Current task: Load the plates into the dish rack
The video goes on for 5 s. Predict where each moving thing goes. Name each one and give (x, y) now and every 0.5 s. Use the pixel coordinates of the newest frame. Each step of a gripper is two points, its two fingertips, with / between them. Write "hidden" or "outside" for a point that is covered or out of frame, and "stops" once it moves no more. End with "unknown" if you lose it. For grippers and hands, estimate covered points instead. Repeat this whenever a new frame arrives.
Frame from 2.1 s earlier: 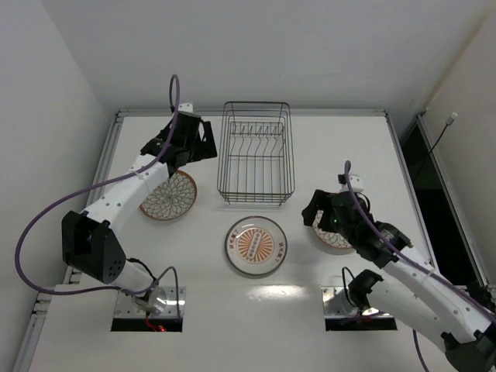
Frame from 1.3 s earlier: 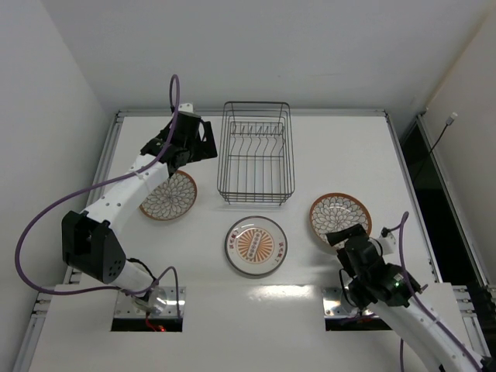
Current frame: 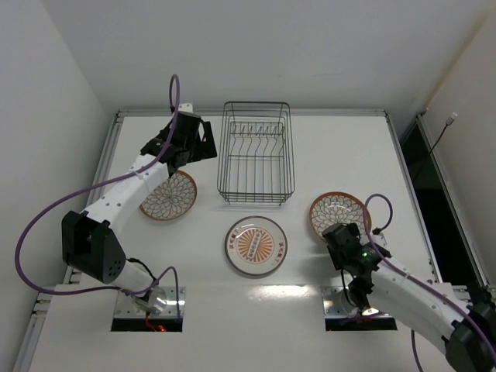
brown-rimmed floral plate: (340, 219) (336, 216) (319, 210) (319, 212) (319, 212) (319, 212) (319, 212) (318, 212) (317, 209) stops
robot's right gripper: (326, 235)/(333, 252) (327, 235)/(331, 244) (331, 234)/(331, 236) (330, 232)/(334, 242) (329, 228)/(335, 244) (328, 225)/(334, 239) (327, 221)/(335, 237) (327, 221)/(335, 237) (326, 214)/(335, 229) (322, 213)/(338, 238) (323, 214)/(338, 238)

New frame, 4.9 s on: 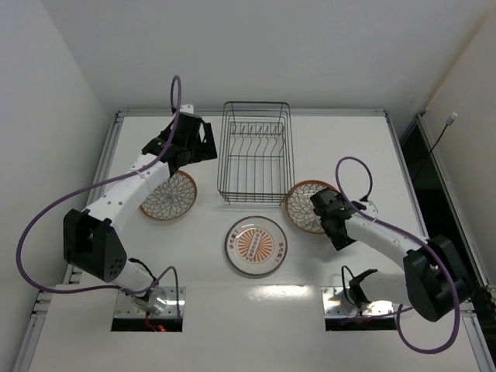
brown-rimmed floral plate: (315, 207) (315, 207) (315, 207) (313, 203) (313, 202) (313, 202) (311, 188) (330, 195) (346, 159) (315, 128) (286, 126)
robot's right gripper: (323, 214)/(338, 239) (321, 208)/(336, 231) (322, 206)/(337, 229) (325, 199)/(338, 223) (330, 197)/(344, 219) (327, 196)/(343, 216) (330, 205)/(332, 207) (345, 204)/(346, 206) (369, 175)/(371, 176) (347, 130)/(349, 131) (308, 119)/(310, 119)

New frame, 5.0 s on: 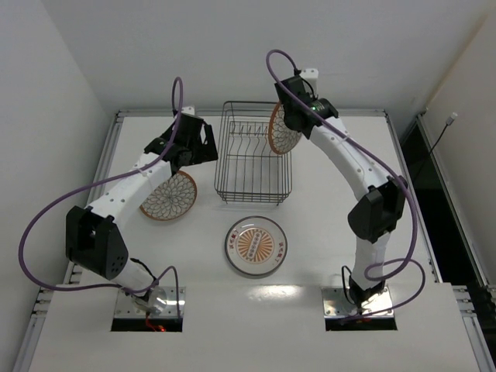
brown-rimmed floral plate: (286, 126) (283, 118) (281, 117) (281, 115) (278, 123) (276, 125) (274, 130) (270, 143) (270, 149) (272, 143) (275, 132)
robot's left gripper: (184, 159)/(211, 154) (185, 160)/(212, 156) (185, 160)/(212, 156) (185, 160)/(212, 156) (185, 160)/(212, 156) (185, 160)/(212, 156) (185, 161)/(212, 156) (184, 161)/(211, 156) (168, 152)/(196, 143) (160, 154)/(188, 142) (159, 153)/(186, 142)
robot's right gripper: (309, 118)/(311, 118) (294, 111)/(296, 111) (292, 110)/(293, 110) (291, 104)/(293, 104) (285, 112)/(286, 111) (281, 114)/(283, 114) (276, 121)/(277, 120) (269, 131)/(271, 131) (273, 135)/(274, 135) (275, 131)/(277, 130) (280, 113)/(282, 112)

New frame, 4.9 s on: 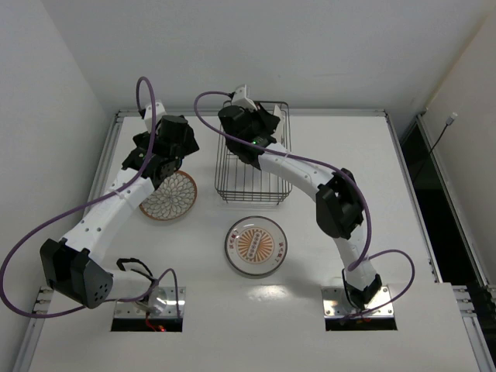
robot's left gripper: (159, 153)/(186, 142) (159, 153)/(186, 142) (159, 153)/(186, 142) (156, 154)/(184, 141) (149, 153)/(177, 139) (149, 153)/(177, 139) (149, 153)/(177, 139) (149, 153)/(177, 139) (150, 153)/(178, 139) (177, 149)/(206, 144) (182, 164)/(210, 165)
robot's right gripper: (279, 117)/(280, 116) (282, 111)/(284, 110) (283, 107)/(285, 106) (281, 107)/(282, 106) (271, 108)/(273, 107) (266, 109)/(267, 108) (267, 116)/(269, 114) (260, 132)/(274, 122) (259, 109)/(283, 98) (287, 157)/(319, 149) (289, 221)/(314, 218)

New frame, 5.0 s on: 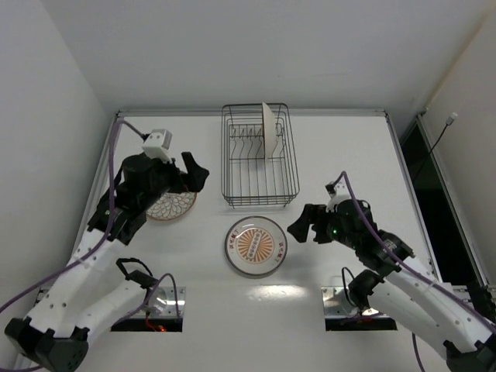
orange sunburst plate: (256, 246) (256, 246) (256, 246) (252, 245) (276, 229) (321, 183) hidden (293, 122) (286, 125) (282, 125) (280, 126)
robot's left gripper: (180, 169)/(208, 171) (178, 191)/(206, 191) (181, 202)/(210, 202) (180, 203)/(209, 203) (170, 202)/(201, 199) (166, 201)/(197, 197) stops
robot's right gripper: (288, 228)/(311, 226) (286, 243)/(303, 252) (278, 241)/(291, 252) (274, 249)/(276, 251) (295, 237)/(297, 237) (350, 193)/(352, 193) (317, 126)/(320, 127) (310, 109)/(312, 109) (300, 119)/(302, 119) (295, 118)/(297, 118) (292, 121)/(294, 121)

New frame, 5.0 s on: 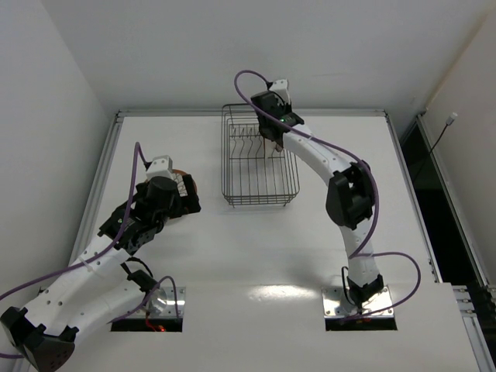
brown-rimmed floral plate: (167, 195) (167, 195) (167, 195) (167, 195) (167, 195) (167, 195) (155, 200) (149, 205) (180, 159) (211, 138) (231, 123)
robot's left gripper: (167, 201)/(197, 197) (167, 201)/(197, 197) (168, 202)/(198, 198) (175, 200)/(205, 204) (177, 203)/(202, 209) (182, 204)/(200, 209) (180, 203)/(186, 204) (168, 207)/(170, 208) (193, 139)/(196, 139) (216, 121)/(218, 120) (233, 109)/(234, 108)
robot's right gripper: (292, 121)/(294, 120) (287, 138)/(295, 137) (288, 129)/(311, 128) (319, 141)/(355, 144) (329, 176)/(364, 177) (334, 181)/(369, 182) (338, 187)/(374, 188) (342, 194)/(378, 195) (351, 199)/(388, 203) (355, 204)/(391, 210) (354, 203)/(389, 209)

